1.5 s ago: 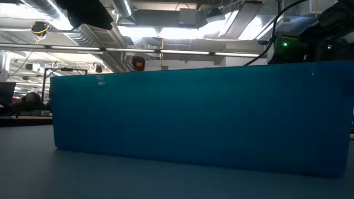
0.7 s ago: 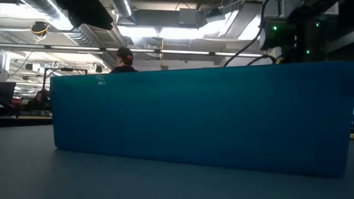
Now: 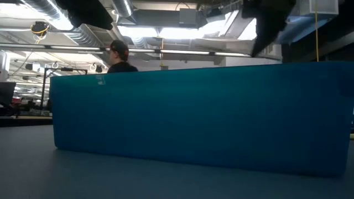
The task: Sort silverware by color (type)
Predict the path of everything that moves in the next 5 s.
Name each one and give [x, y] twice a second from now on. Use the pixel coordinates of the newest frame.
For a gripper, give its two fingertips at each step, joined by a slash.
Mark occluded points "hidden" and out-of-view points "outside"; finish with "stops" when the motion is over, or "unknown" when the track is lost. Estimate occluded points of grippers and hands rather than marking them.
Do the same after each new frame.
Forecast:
robot's left gripper: [113, 28]/[113, 22] [113, 28]/[113, 22] [113, 28]/[113, 22] [113, 28]/[113, 22] [113, 28]/[113, 22] [113, 28]/[113, 22] [113, 28]/[113, 22] [113, 28]/[113, 22] [109, 27]/[109, 19] [65, 25]/[74, 12] outside
robot's right gripper: [254, 56]/[254, 56] [208, 53]/[208, 53] [206, 97]/[206, 97] [207, 119]/[207, 119] [207, 125]/[207, 125] stops

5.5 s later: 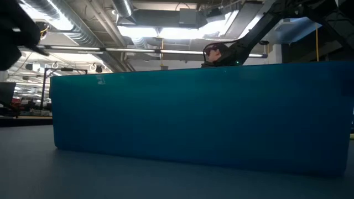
wooden knife: hidden hidden hidden [6, 134] [6, 134] [13, 126] [18, 111] [29, 77] [98, 53] [145, 48] [167, 65]
robot's left gripper: outside outside outside outside outside outside outside [47, 73]/[50, 71] [107, 50]/[108, 48] [152, 41]/[153, 40] [166, 78]/[166, 76]
robot's right gripper: [206, 126]/[206, 126] [206, 126]/[206, 126] [206, 126]/[206, 126] [206, 126]/[206, 126] [206, 126]/[206, 126] [206, 126]/[206, 126] [206, 126]/[206, 126] [206, 126]/[206, 125] [206, 126]/[206, 125] [205, 117]/[206, 116] [211, 99]/[212, 99]

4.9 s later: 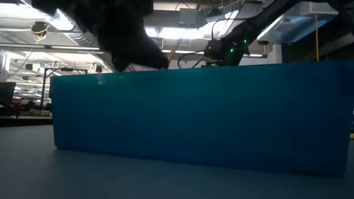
wooden knife: [165, 65] [172, 67] [179, 63] [187, 47] hidden hidden hidden hidden hidden hidden hidden
robot's left gripper: [167, 65]/[168, 64] [160, 93]/[160, 92] [160, 93]/[159, 92] [180, 59]/[180, 57] [197, 64]/[197, 63] [178, 108]/[177, 108] [169, 114]/[169, 114] [167, 133]/[167, 133] [171, 133]/[170, 133] [174, 132]/[173, 132] [175, 131]/[173, 130]
robot's right gripper: [209, 104]/[210, 104] [215, 76]/[215, 77] [211, 39]/[211, 42] [229, 1]/[226, 7] outside outside [278, 16]/[276, 20] [296, 70]/[298, 70] [324, 107]/[327, 106] [334, 115]/[337, 114] [331, 115]/[335, 114]

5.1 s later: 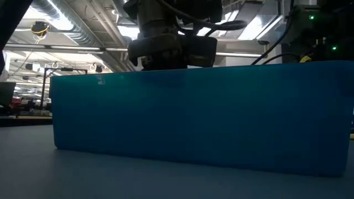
robot's left gripper: [175, 128]/[173, 128] [184, 101]/[184, 98] [189, 51]/[188, 45] [171, 0]/outside outside [149, 2]/outside [151, 0]/outside [151, 0]/outside [145, 1]/outside outside outside
robot's right gripper: [331, 115]/[335, 114] [330, 115]/[334, 114] [327, 114]/[333, 115] [327, 117]/[334, 117] [337, 128]/[343, 126] [343, 133]/[349, 130] [346, 143]/[352, 141] [345, 143]/[351, 141] [347, 143]/[349, 142] stops

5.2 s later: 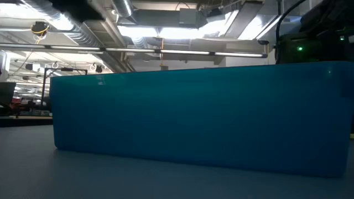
yellow plastic utensil: [352, 137] hidden hidden [247, 57] hidden hidden hidden hidden hidden hidden hidden
robot's left gripper: [106, 17]/[103, 14] [92, 54]/[88, 51] [91, 64]/[87, 62] [92, 55]/[89, 53] [91, 44]/[87, 42] stops
robot's right gripper: [344, 140]/[344, 139] [324, 116]/[324, 116] [288, 68]/[288, 69] [246, 32]/[246, 32] [233, 22]/[233, 22] [233, 22]/[233, 22] [233, 22]/[233, 22] outside outside [282, 29]/[282, 29] [287, 39]/[287, 39]

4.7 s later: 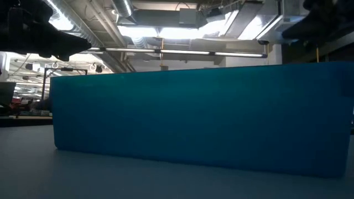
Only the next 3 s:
robot's right gripper: [283, 36]/[283, 36] [288, 43]/[288, 43] [281, 60]/[281, 60] [280, 57]/[280, 57] [282, 52]/[282, 52] stops

